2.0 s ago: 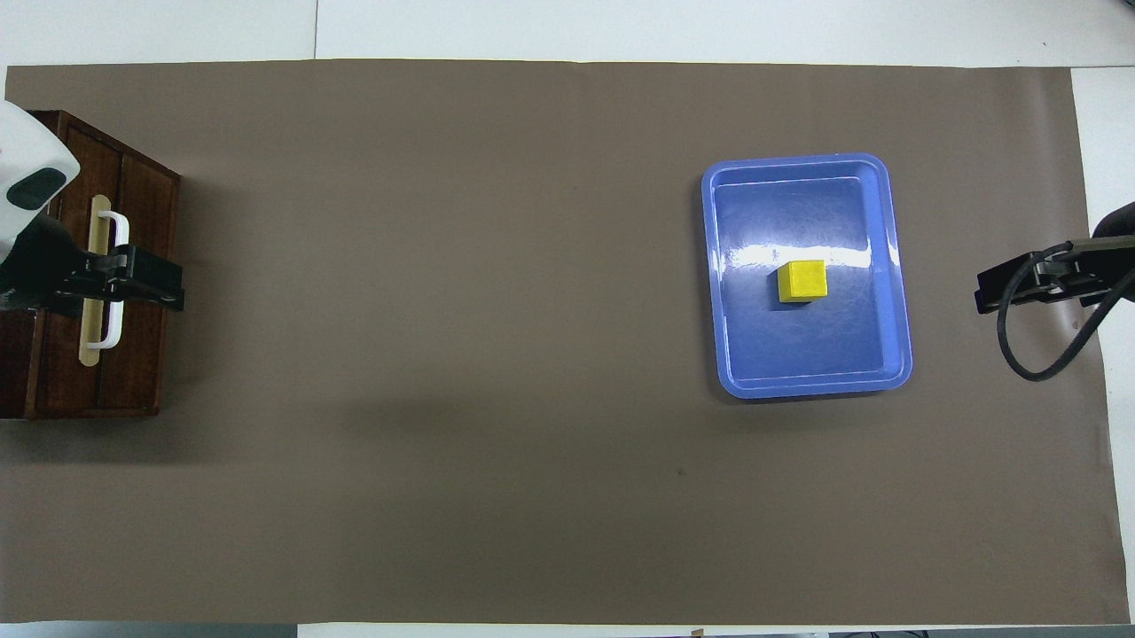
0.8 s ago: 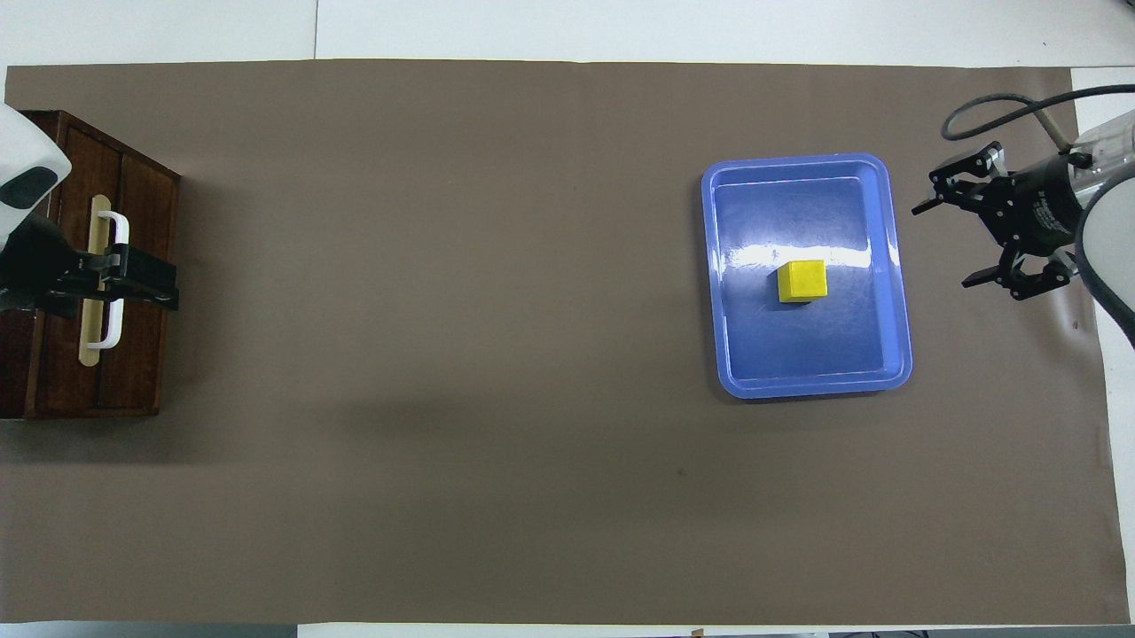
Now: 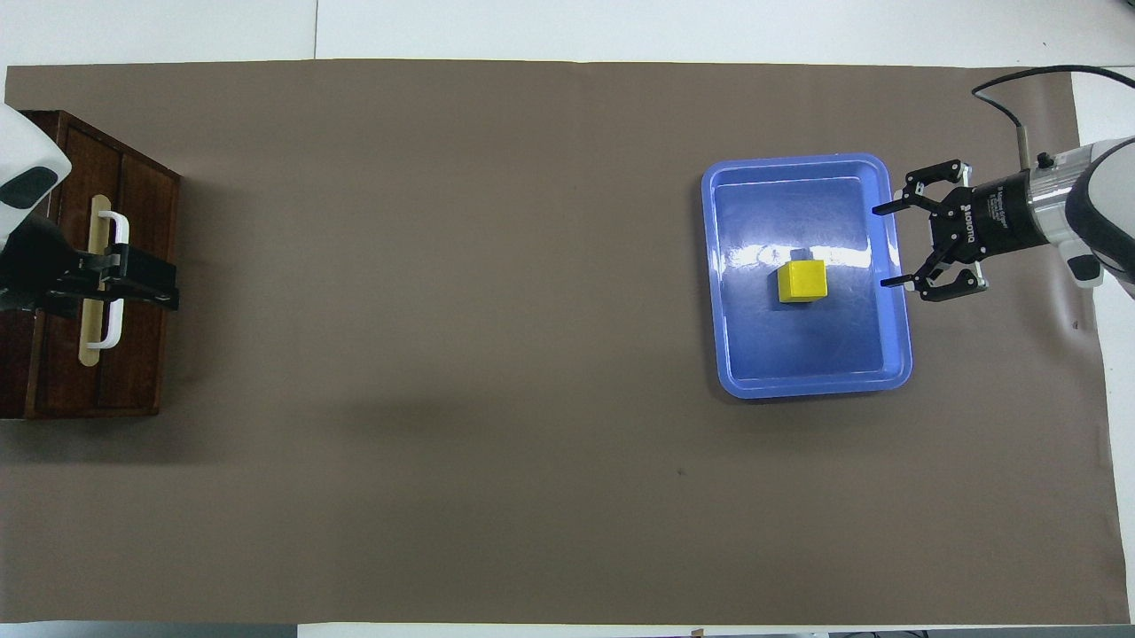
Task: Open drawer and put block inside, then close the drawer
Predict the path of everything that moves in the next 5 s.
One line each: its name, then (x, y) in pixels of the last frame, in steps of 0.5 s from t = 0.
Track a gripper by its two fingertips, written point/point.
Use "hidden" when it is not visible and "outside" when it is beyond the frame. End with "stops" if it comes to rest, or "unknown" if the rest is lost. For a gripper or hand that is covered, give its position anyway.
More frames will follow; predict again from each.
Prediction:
yellow block: (802, 280) (802, 280) (802, 280) (802, 280) (802, 280) (801, 277) (800, 275) (788, 266) (710, 222) (611, 214) (533, 229)
wooden drawer with white handle: (53, 271) (53, 271) (53, 271) (53, 271) (53, 271) (53, 271) (53, 271) (53, 271) (53, 271) (73, 271) (103, 271)
robot's left gripper: (165, 300)/(67, 309) (165, 300)/(67, 309) (165, 300)/(67, 309) (165, 300)/(67, 309) (166, 301)/(68, 309) (153, 267)/(52, 270) (163, 264)/(68, 250) (183, 270)/(98, 253) (181, 275)/(100, 258) (223, 270)/(146, 251) (295, 267)/(220, 252)
robot's right gripper: (869, 286)/(862, 221) (840, 300)/(834, 237) (831, 298)/(829, 237) (816, 302)/(816, 242) (815, 302)/(815, 246) (808, 297)/(808, 250) (805, 292)/(805, 256) (809, 266)/(807, 228) (725, 233)/(721, 192) (611, 235)/(608, 192) (508, 257)/(511, 214)

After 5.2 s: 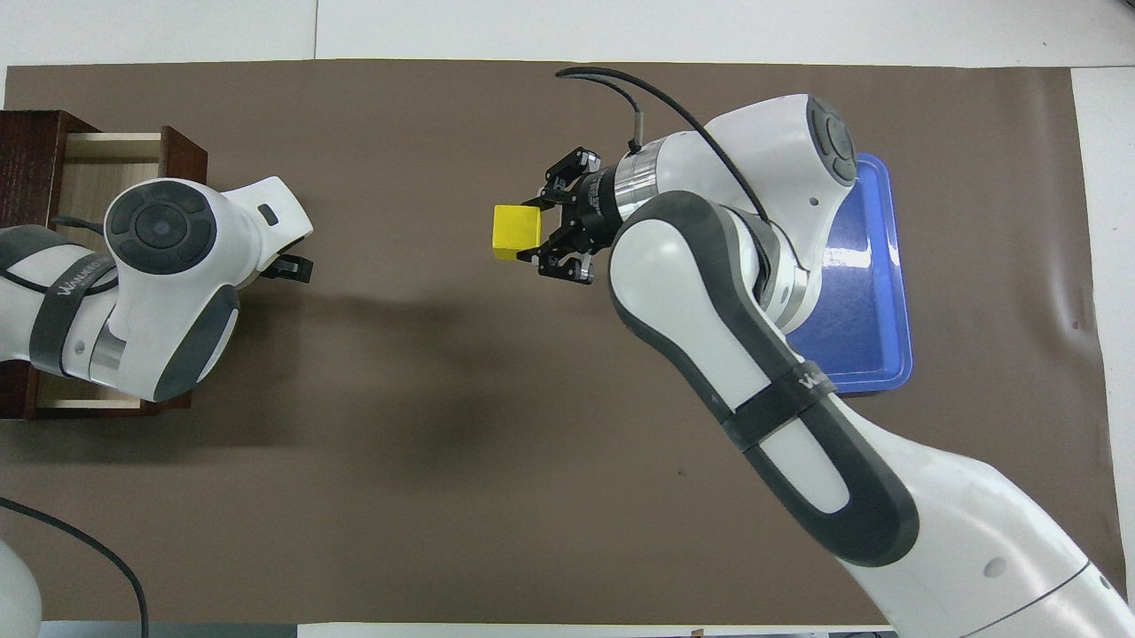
yellow block: (516, 232) (468, 250) stops
wooden drawer with white handle: (112, 271) (135, 271) stops
robot's left gripper: (308, 268)/(234, 255) (308, 264)/(232, 256) (326, 227)/(254, 260) (376, 214)/(345, 287) (453, 226)/(441, 302) (465, 220)/(459, 293) (454, 216)/(453, 289) (453, 231)/(453, 281) stops

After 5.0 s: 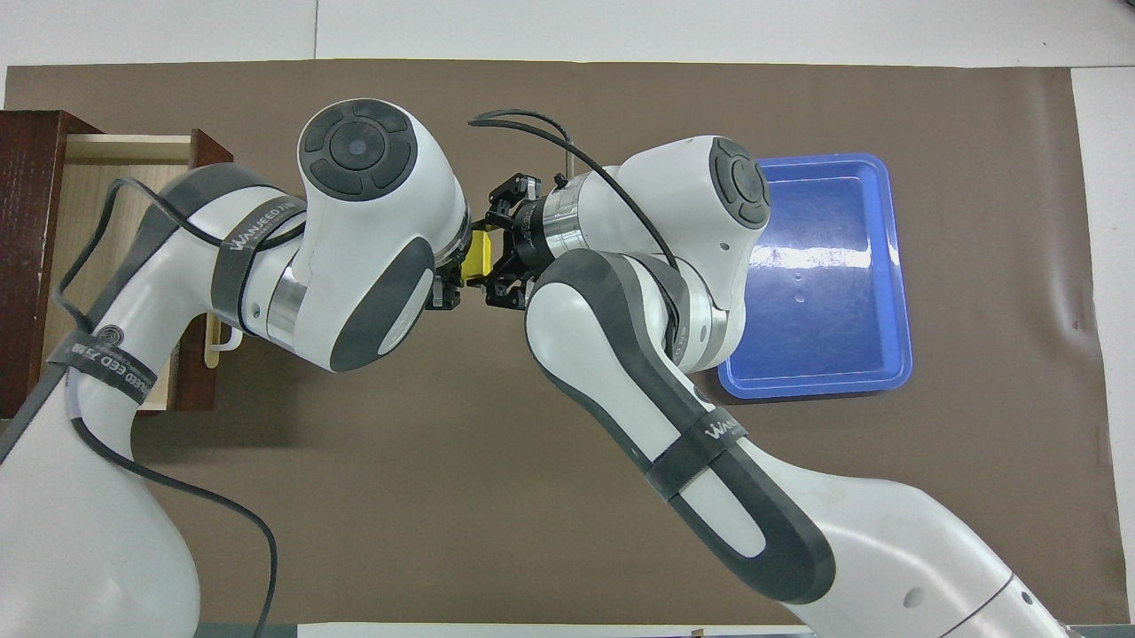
yellow block: (466, 253) (447, 247) (351, 221) (182, 197) (130, 225) (138, 255) (144, 271) (144, 275) (143, 276) hidden hidden
wooden drawer with white handle: (135, 271) (135, 271) (135, 271) (135, 271) (135, 271) (135, 271) (135, 271) (135, 271) (135, 271) (112, 271) (72, 271)
robot's left gripper: (453, 236)/(453, 279) (429, 224)/(430, 267) (360, 202)/(360, 247) (133, 176)/(137, 223) (117, 214)/(116, 257) (133, 245)/(129, 286) (123, 238)/(115, 302) (213, 210)/(204, 286) (221, 227)/(212, 299) (172, 220)/(165, 293) (101, 217)/(99, 291)
robot's right gripper: (479, 284)/(481, 219) (512, 275)/(514, 205) (670, 254)/(652, 175) (885, 280)/(824, 219) (1056, 288)/(964, 267) (1052, 276)/(960, 273) (1024, 282)/(935, 282) (1031, 295)/(942, 299) stops

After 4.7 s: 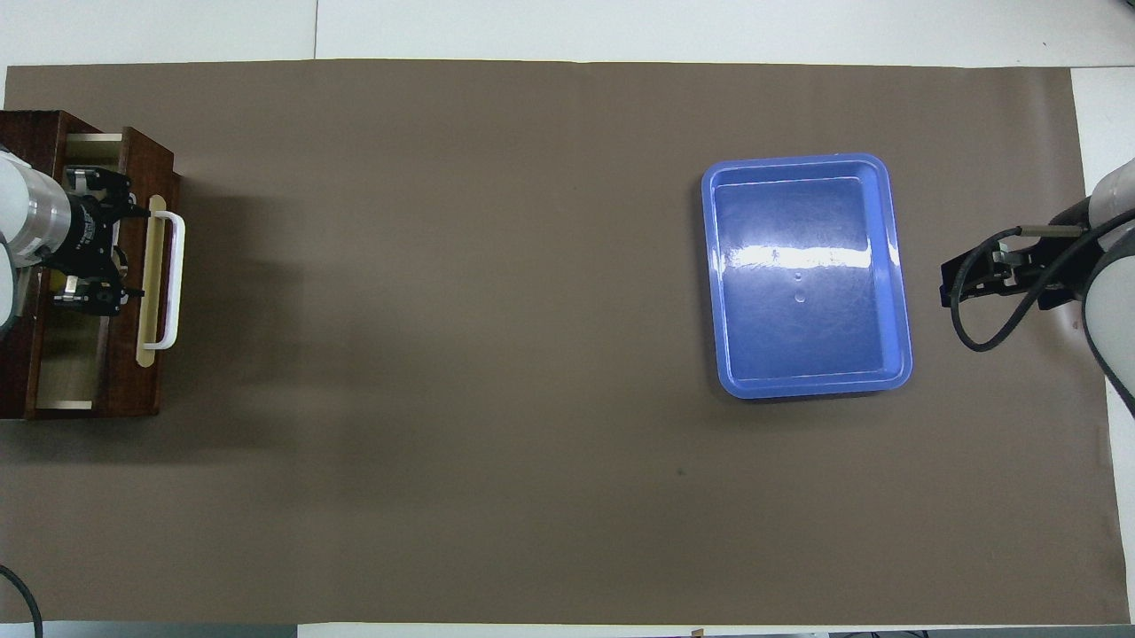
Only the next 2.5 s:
wooden drawer with white handle: (89, 271) (61, 271) stops
robot's left gripper: (132, 216)/(127, 290) (84, 220)/(82, 294) (74, 223)/(69, 297) (84, 233)/(27, 300) (145, 277)/(59, 312) (180, 311)/(90, 319)

